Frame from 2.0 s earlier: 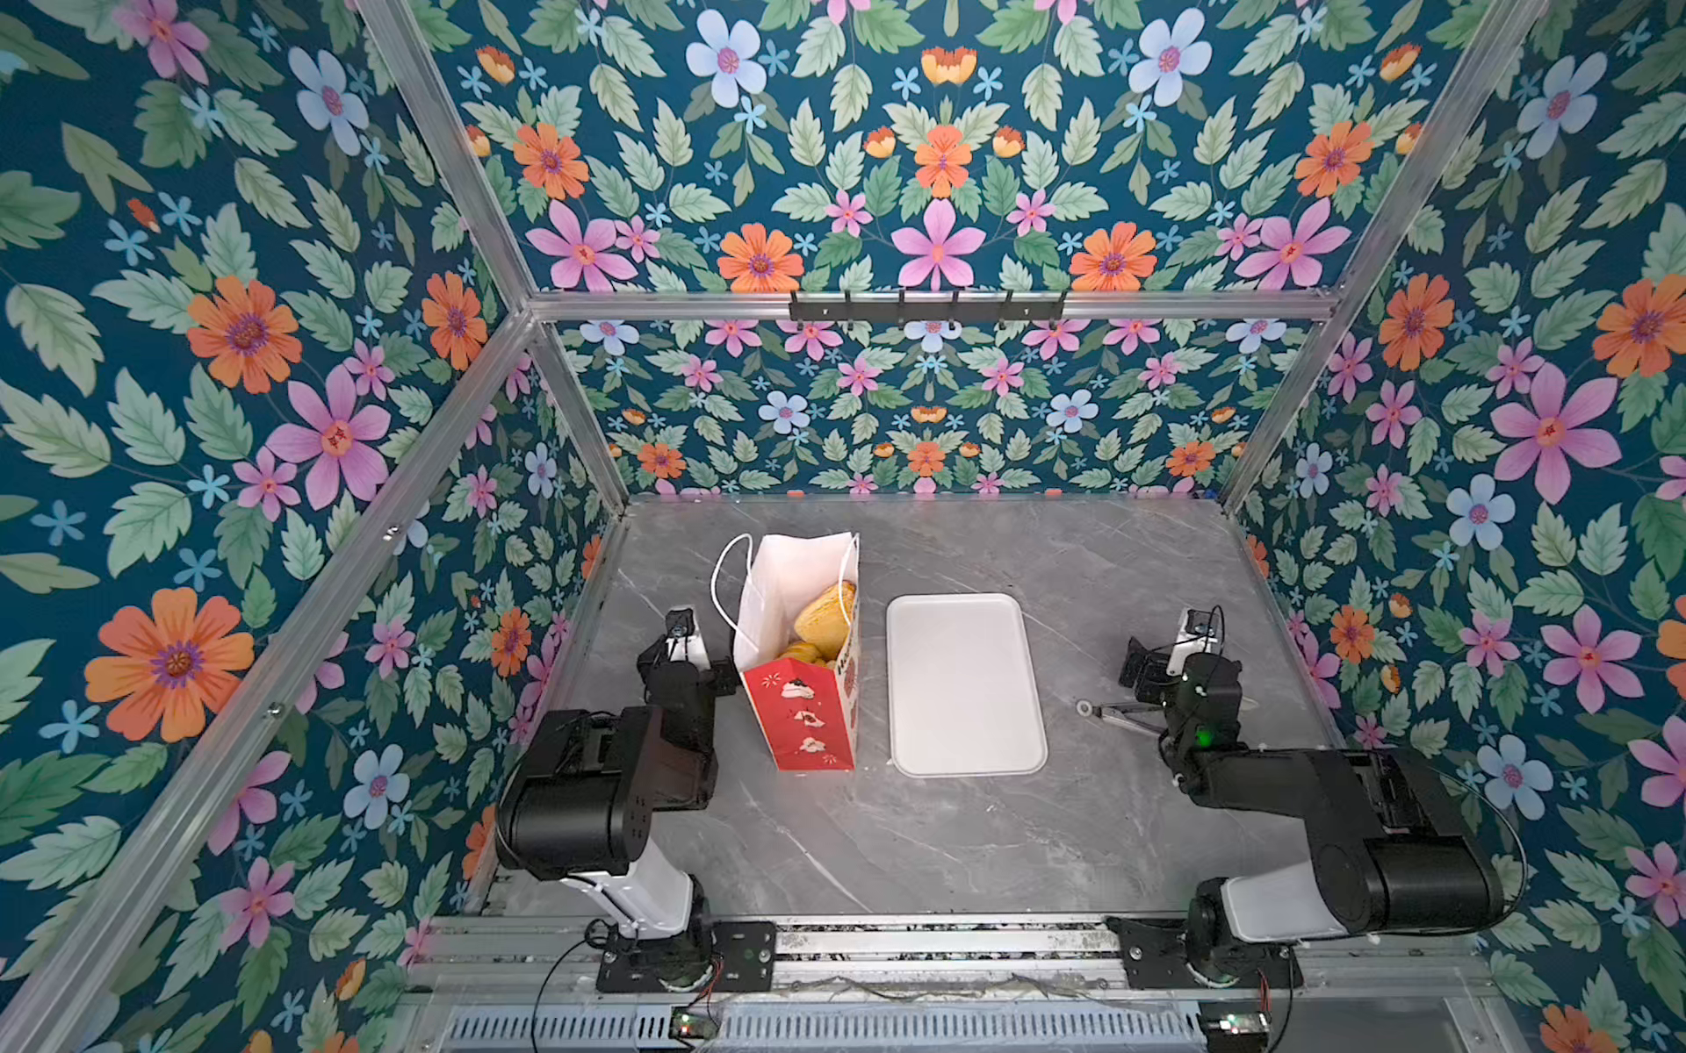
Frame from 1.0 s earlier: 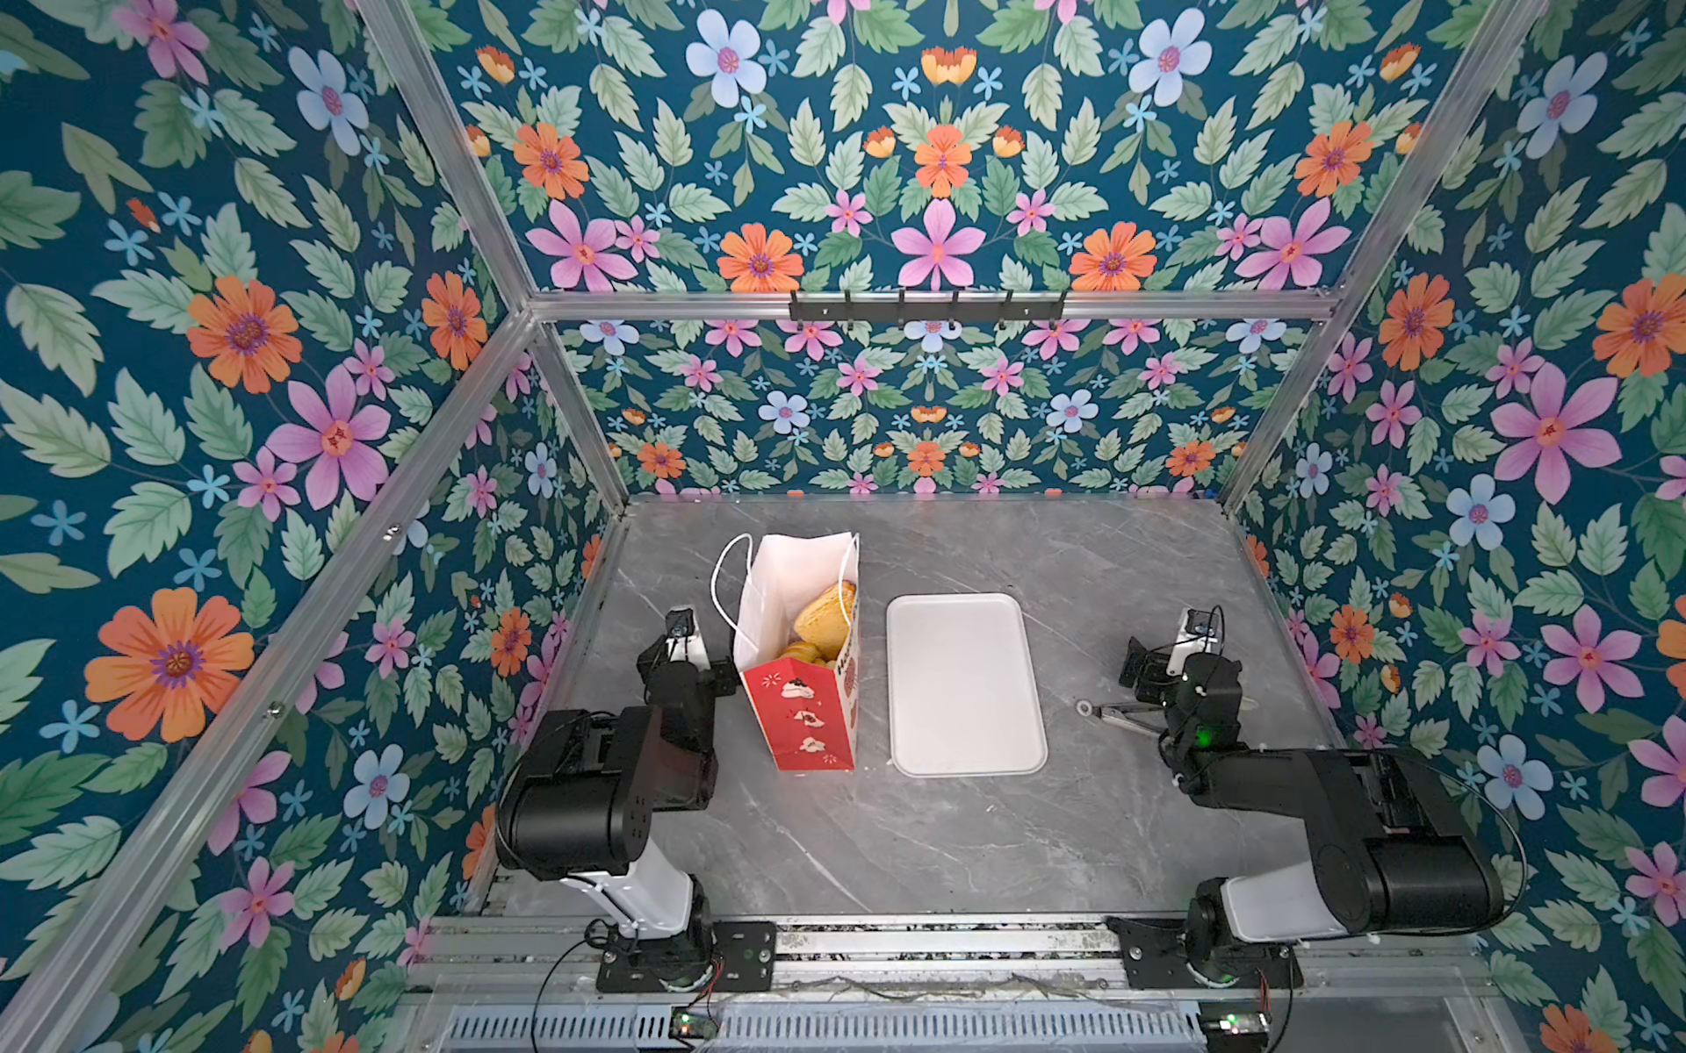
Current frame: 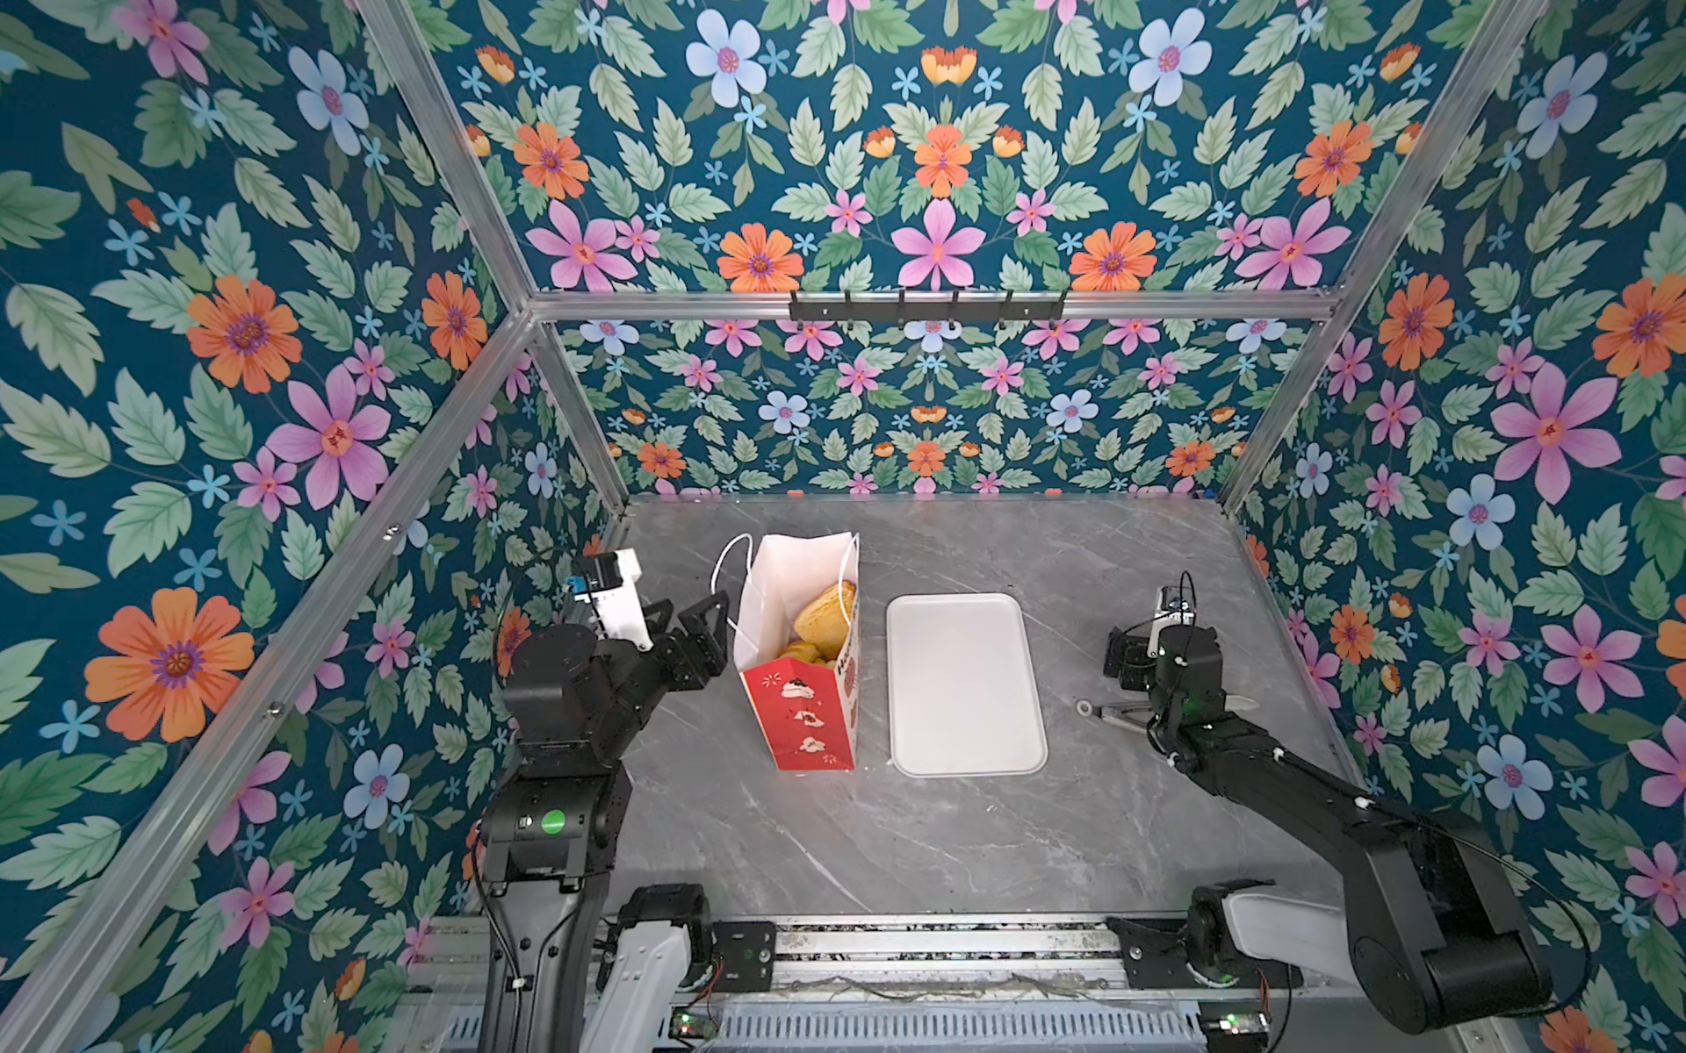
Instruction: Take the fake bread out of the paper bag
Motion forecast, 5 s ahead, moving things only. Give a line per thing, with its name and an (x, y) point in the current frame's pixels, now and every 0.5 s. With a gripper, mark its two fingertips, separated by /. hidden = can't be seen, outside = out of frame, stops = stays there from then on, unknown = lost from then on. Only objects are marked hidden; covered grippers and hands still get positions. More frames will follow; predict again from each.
red and white paper bag: (801, 653) (801, 653) (801, 653) (799, 649) (784, 617) (760, 558) (766, 537) (793, 561) (767, 613) (759, 634) (759, 637)
triangular golden bread: (825, 621) (825, 621) (825, 621) (825, 619) (813, 595) (789, 550) (788, 527) (811, 545) (804, 595) (798, 619) (798, 621)
long ridged bread: (801, 655) (801, 655) (801, 655) (801, 653) (784, 623) (755, 565) (743, 534) hidden hidden hidden hidden
robot's left gripper: (680, 601)/(730, 596) (727, 627)/(761, 625) (731, 612)/(759, 610) (750, 602)/(750, 602) (748, 559)/(748, 559) (728, 488)/(728, 488) (723, 470)/(723, 470) (788, 516)/(788, 516) (793, 587)/(793, 587) (799, 620)/(799, 620) (802, 622)/(802, 622)
robot's right gripper: (1117, 632)/(1182, 639) (1114, 637)/(1179, 643) (1114, 642)/(1178, 648) (1113, 641)/(1178, 647) (1113, 640)/(1178, 646) (1113, 641)/(1178, 648) (1112, 641)/(1176, 648) (1109, 641)/(1174, 648) (1106, 641)/(1170, 647) (1064, 639)/(1117, 638) (888, 644)/(926, 610)

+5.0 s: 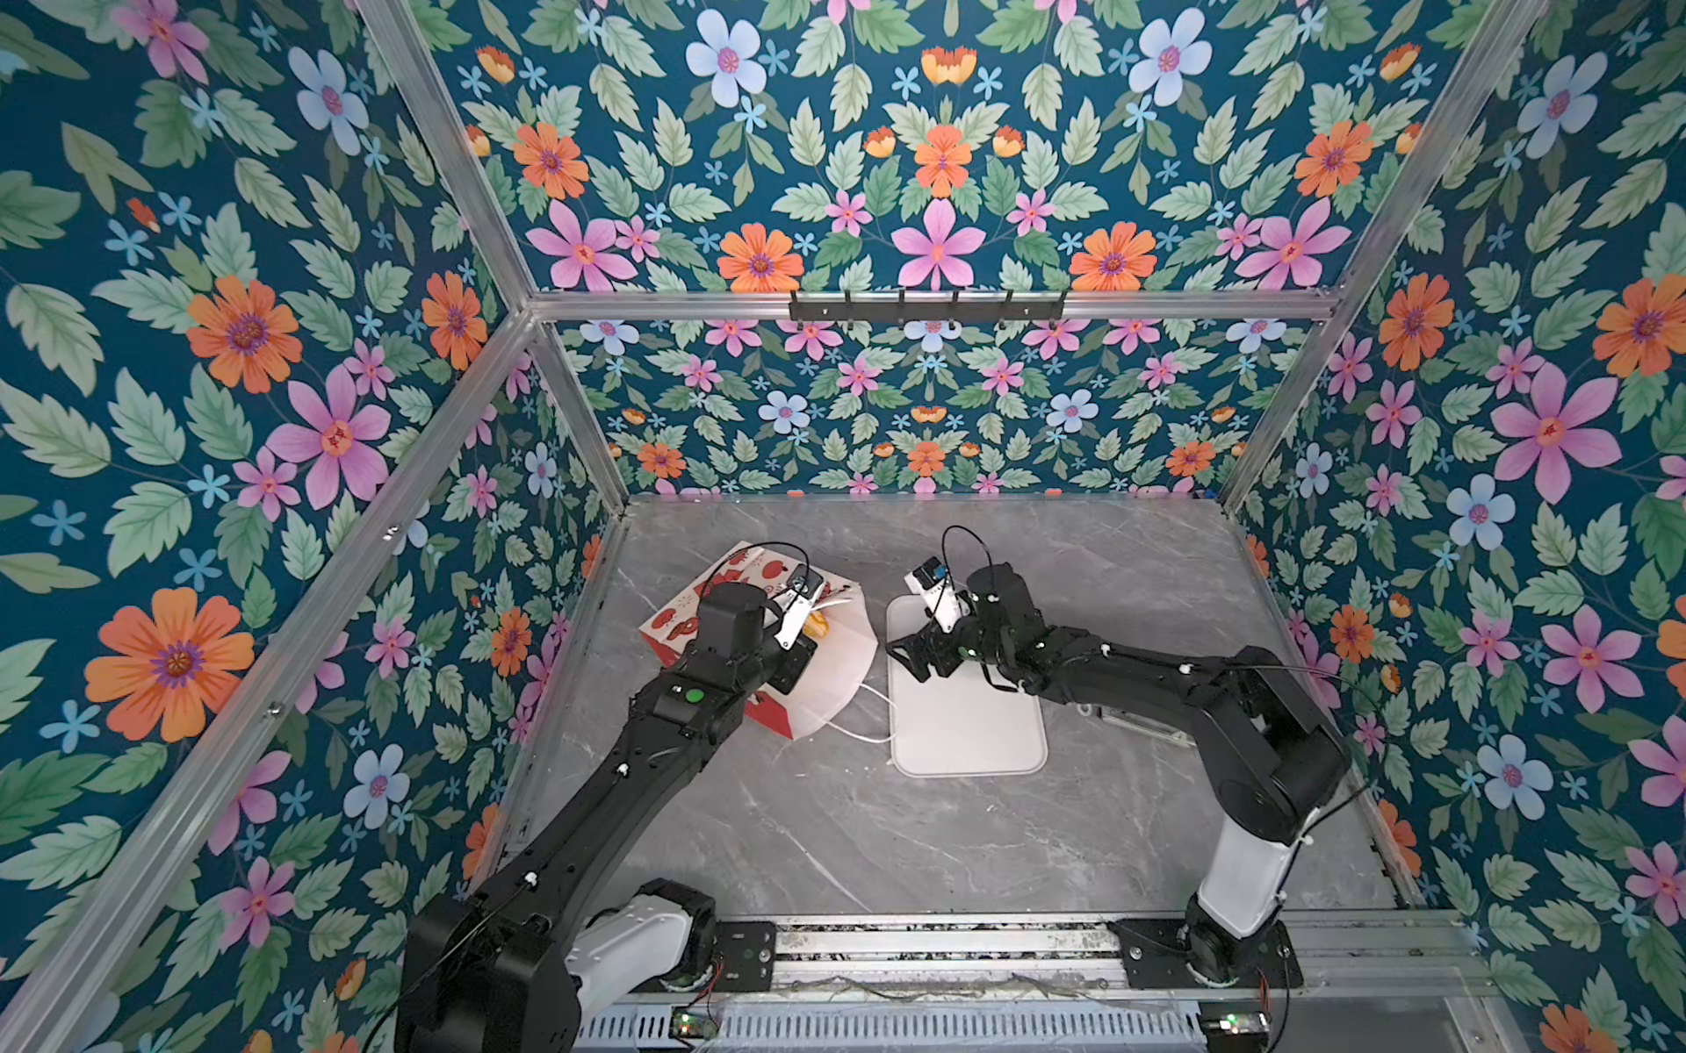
metal tongs with cream tips: (1175, 732) (1175, 732) (1175, 732) (1175, 732) (1172, 723) (1161, 690) (1139, 673) (1109, 666) stops
robot's right gripper: (888, 644)/(926, 610) (1008, 622)/(1063, 612) (1103, 685)/(1151, 720) (1118, 693)/(1162, 726) (1118, 693)/(1158, 724) (1125, 697)/(1130, 702) (1114, 696)/(1119, 697) (1090, 697)/(1110, 693) (1084, 678)/(1150, 679) (1096, 678)/(1146, 689) (1089, 686)/(1137, 696)

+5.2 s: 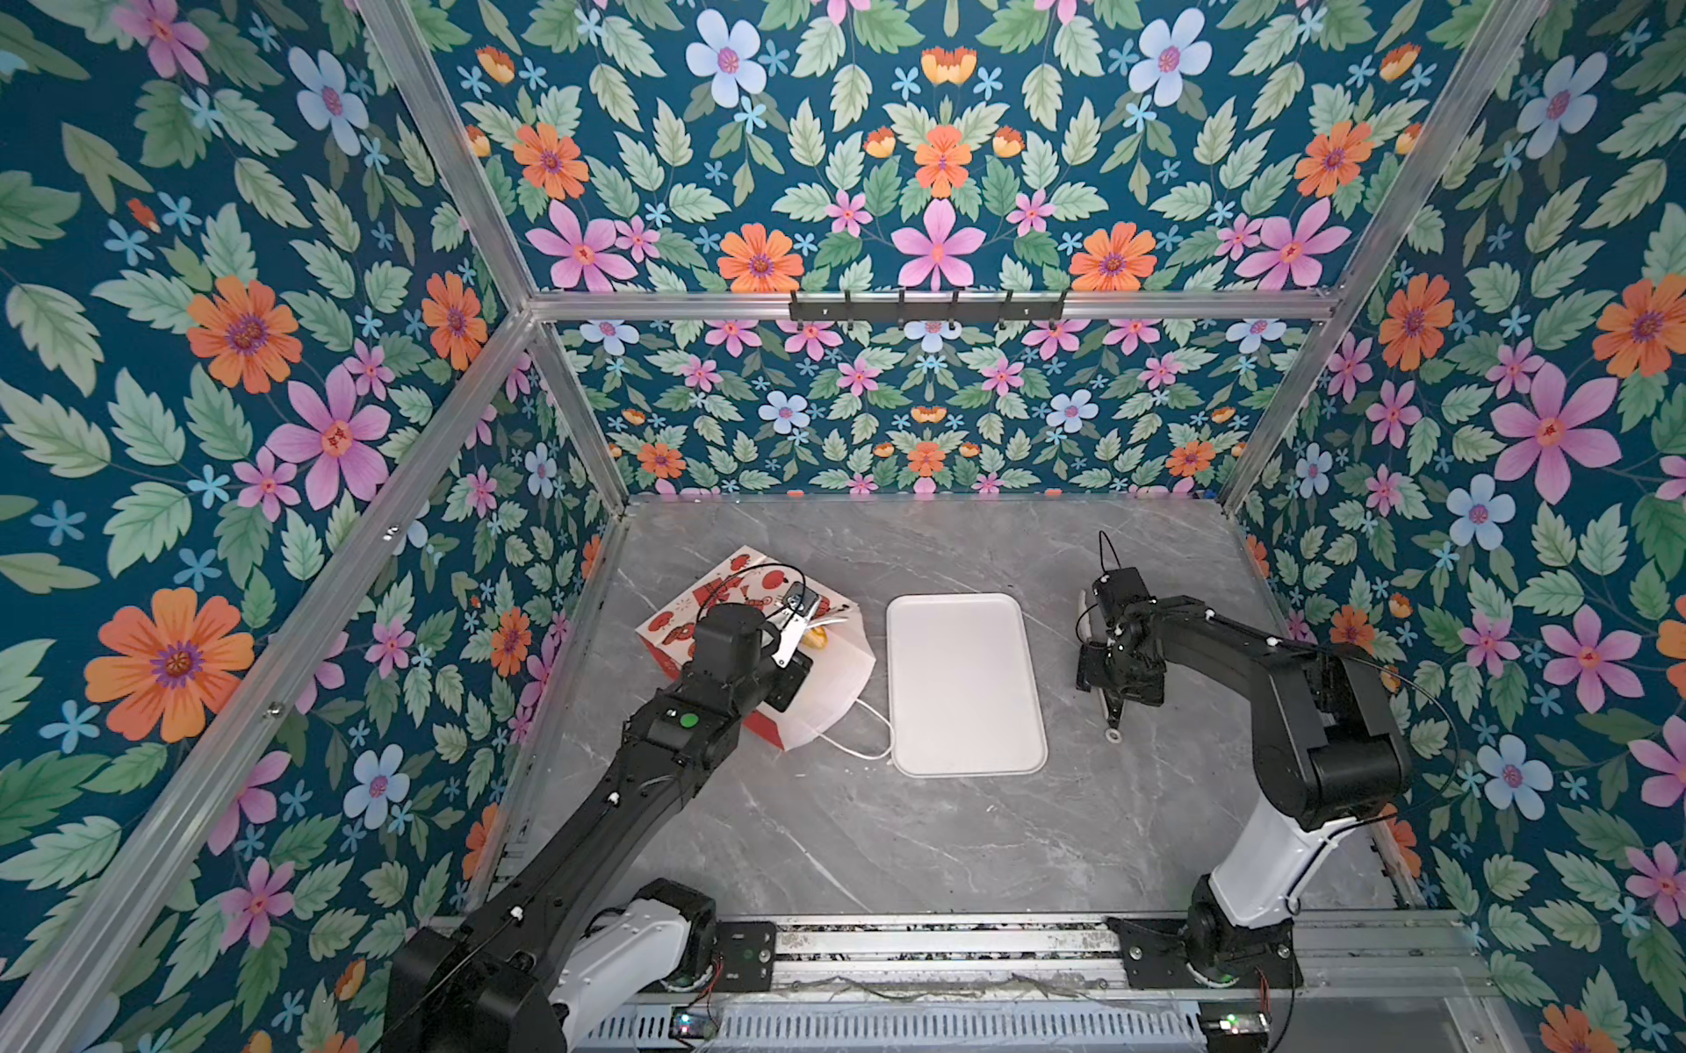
metal tongs with cream tips: (1112, 663) (1117, 674) (1027, 661) (944, 679) (879, 689) (864, 674) (864, 673) (864, 666) (852, 659) (854, 659) (884, 670)
robot's right gripper: (1087, 687)/(1134, 697) (1106, 700)/(1117, 701) (1025, 699)/(1037, 695) (924, 761)/(931, 751) (903, 716)/(911, 706) (898, 704)/(911, 689) (897, 703)/(912, 687) (896, 692)/(912, 675) (889, 686)/(905, 669) (887, 683)/(899, 671) (918, 704)/(929, 692)

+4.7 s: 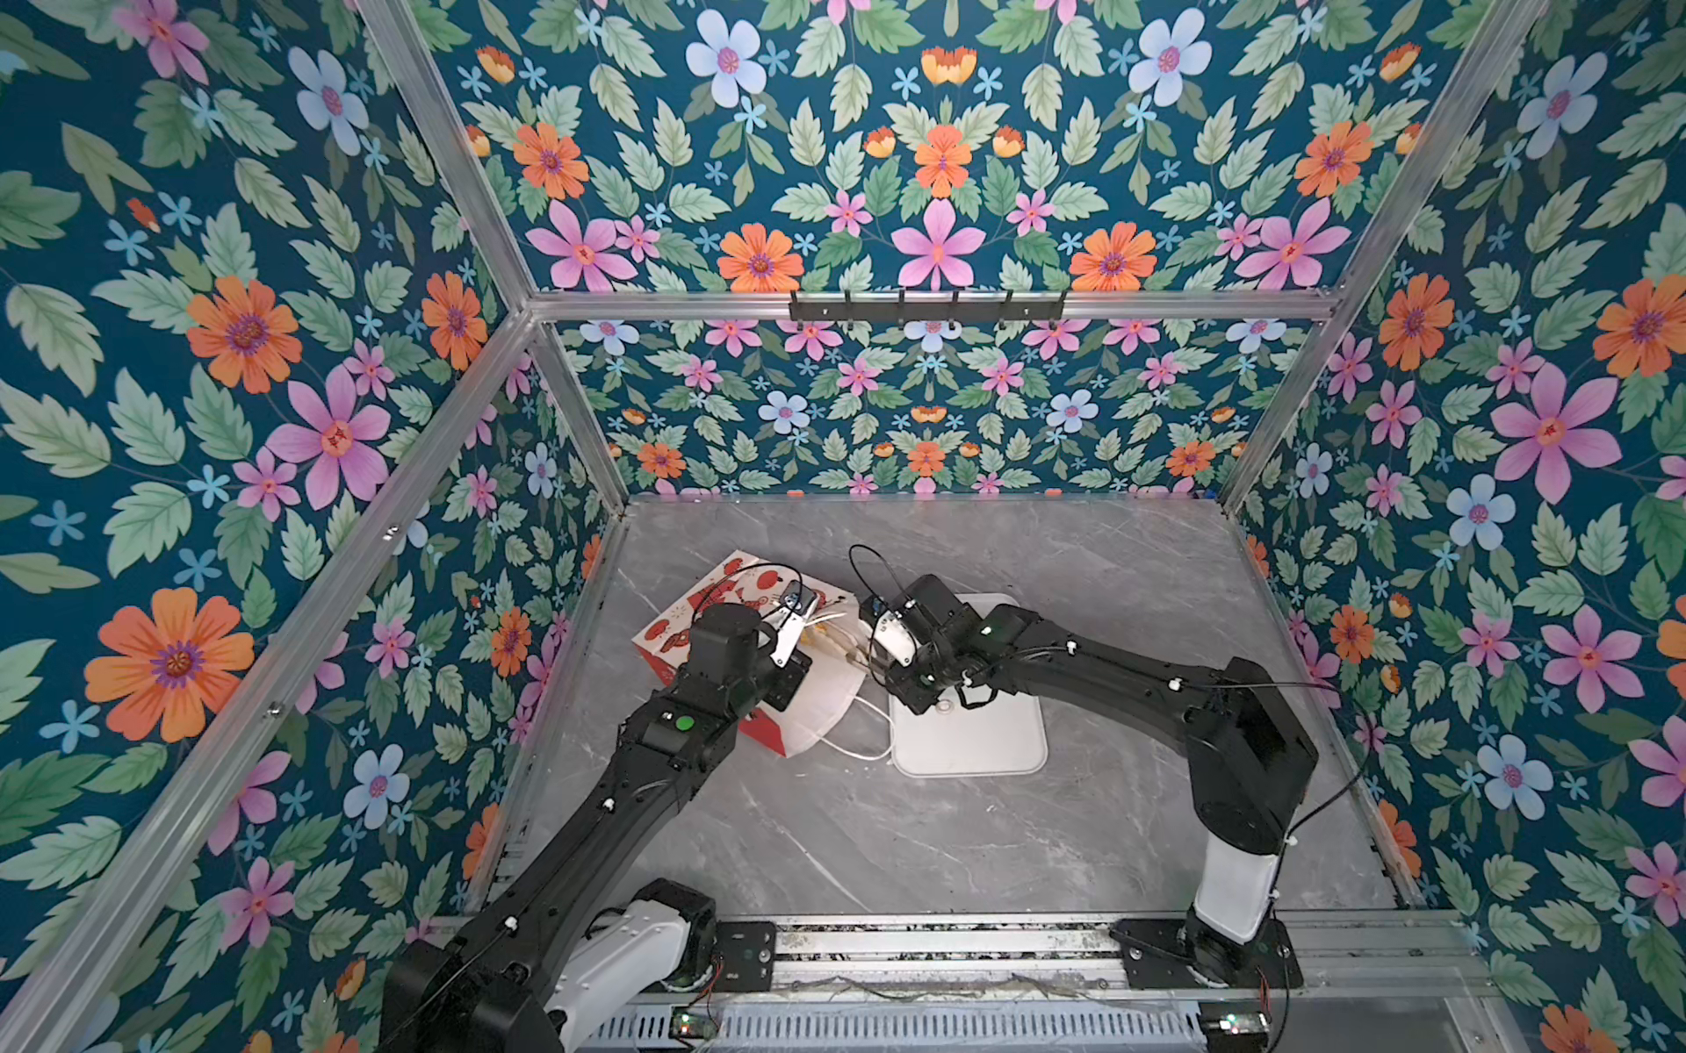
triangular golden bread: (790, 629) (819, 634) (888, 640) (959, 628) (992, 633) (974, 652) (965, 657) (955, 662) (943, 671) (927, 679) (922, 682)
metal tongs with cream tips: (859, 661) (901, 677) (988, 698) (1024, 689) (1037, 695) (1022, 713) (1013, 718) (1005, 723) stops
robot's right gripper: (891, 687)/(903, 675) (938, 710)/(949, 696) (1022, 738)/(1035, 725) (1080, 726)/(1095, 714) (1072, 739)/(1087, 727) (1041, 766)/(1056, 753) (1026, 773)/(1041, 761) (1022, 773)/(1040, 759) (1005, 773)/(1025, 759) stops

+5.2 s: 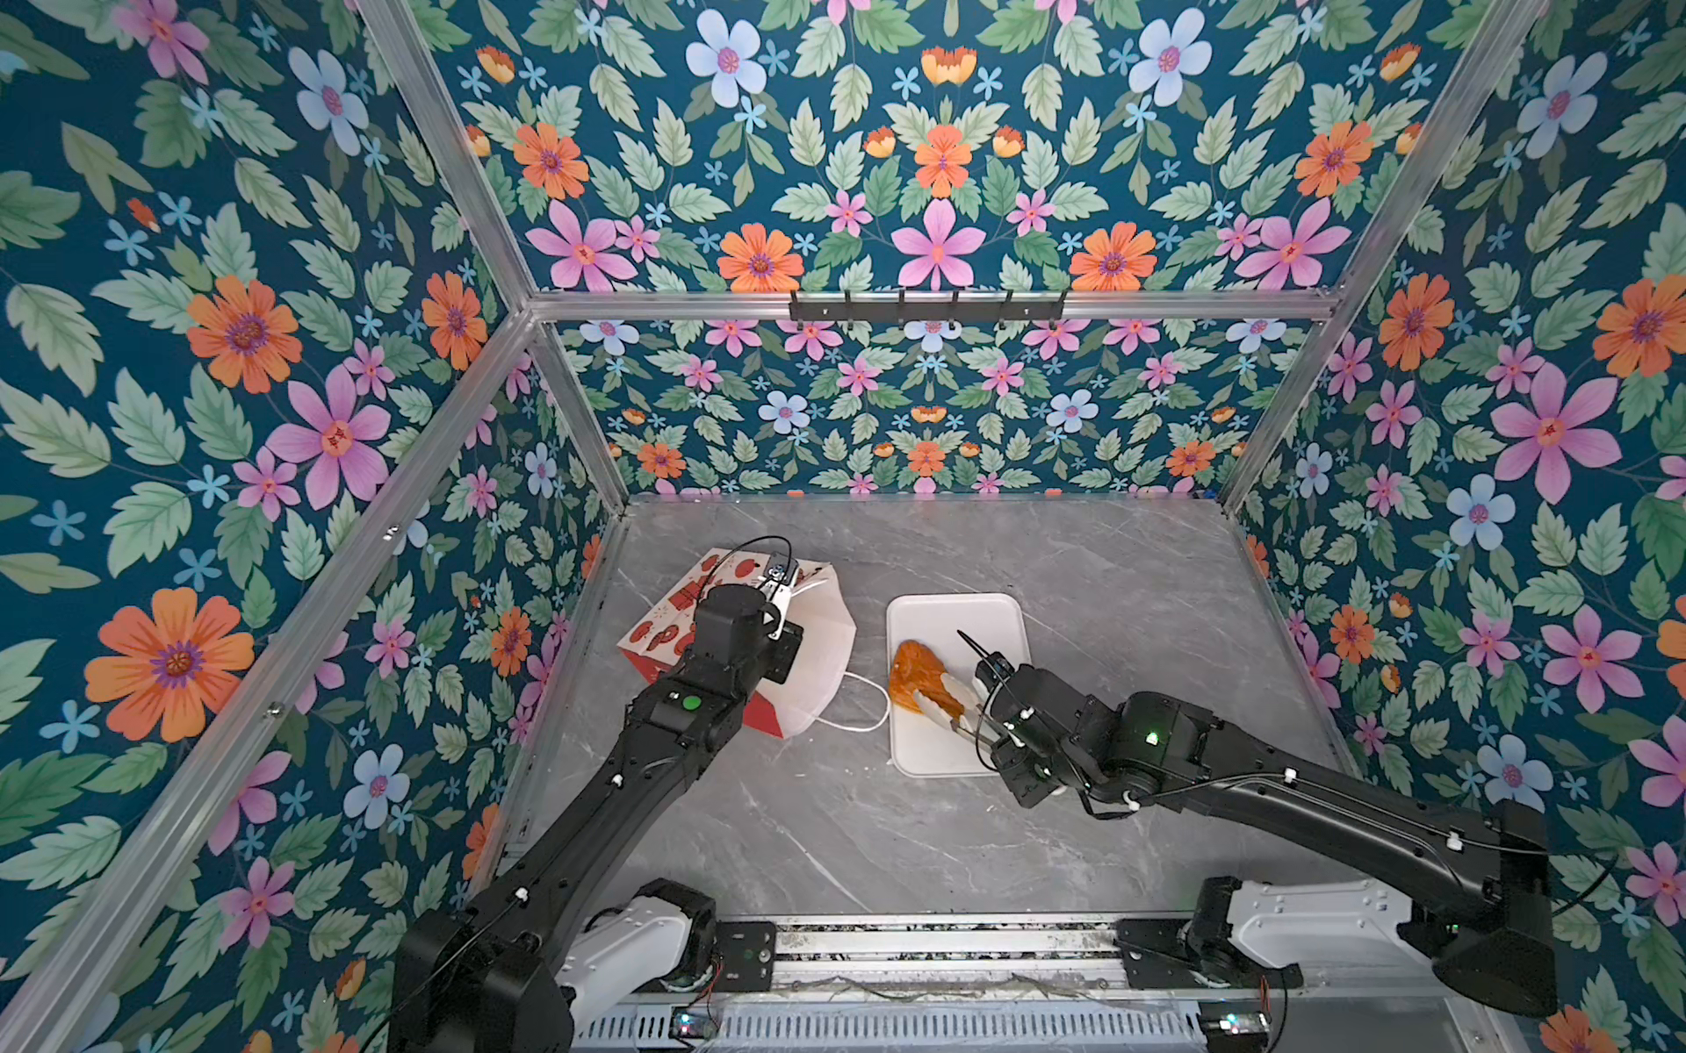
triangular golden bread: (922, 682) (923, 678) (932, 662) (937, 659) (939, 653) stops
metal tongs with cream tips: (1004, 727) (983, 721) (984, 719) (986, 719) (989, 714) (990, 703) (917, 706) (866, 686) (856, 659) (877, 666) (871, 672)
robot's right gripper: (995, 760)/(1017, 745) (974, 747)/(993, 728) (987, 736)/(1005, 717) (992, 742)/(1010, 723) (987, 728)/(1005, 709) (988, 721)/(1007, 704) (918, 737)/(935, 719) (848, 684)/(865, 669) (866, 659)/(885, 648) (874, 678)/(894, 670) (859, 688)/(876, 687)

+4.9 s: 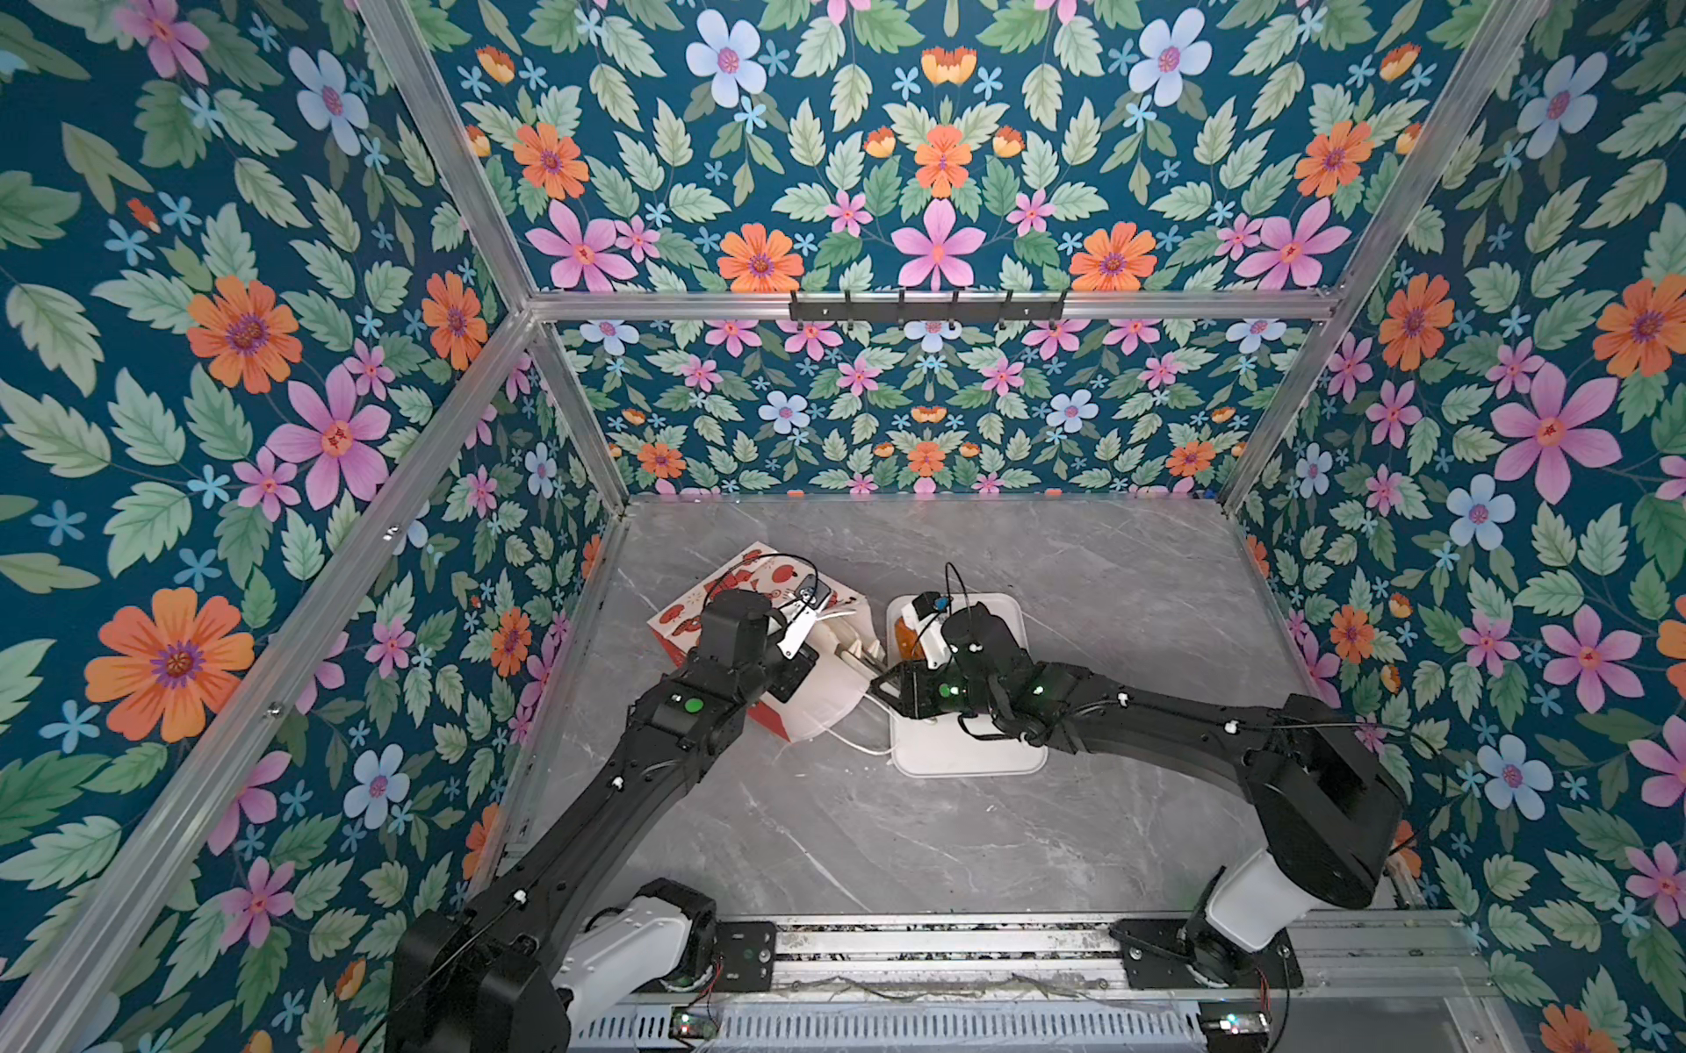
long ridged bread: hidden hidden hidden hidden (793, 655) (842, 665) (948, 672) (990, 650) stops
metal tongs with cream tips: (877, 674) (853, 666) (831, 663) (828, 663) (852, 677) (925, 704) (1031, 728) (1039, 702) (1038, 691) (1036, 692) (990, 700)
robot's right gripper: (872, 685)/(890, 683) (847, 686)/(863, 688) (833, 677)/(847, 681) (826, 676)/(838, 679) (846, 679)/(856, 679) (932, 720)/(944, 714) (1038, 745)/(1053, 737) (1059, 715)/(1075, 706) (1037, 712)/(1053, 704) (1024, 715)/(1048, 704) (1013, 707)/(1037, 695)

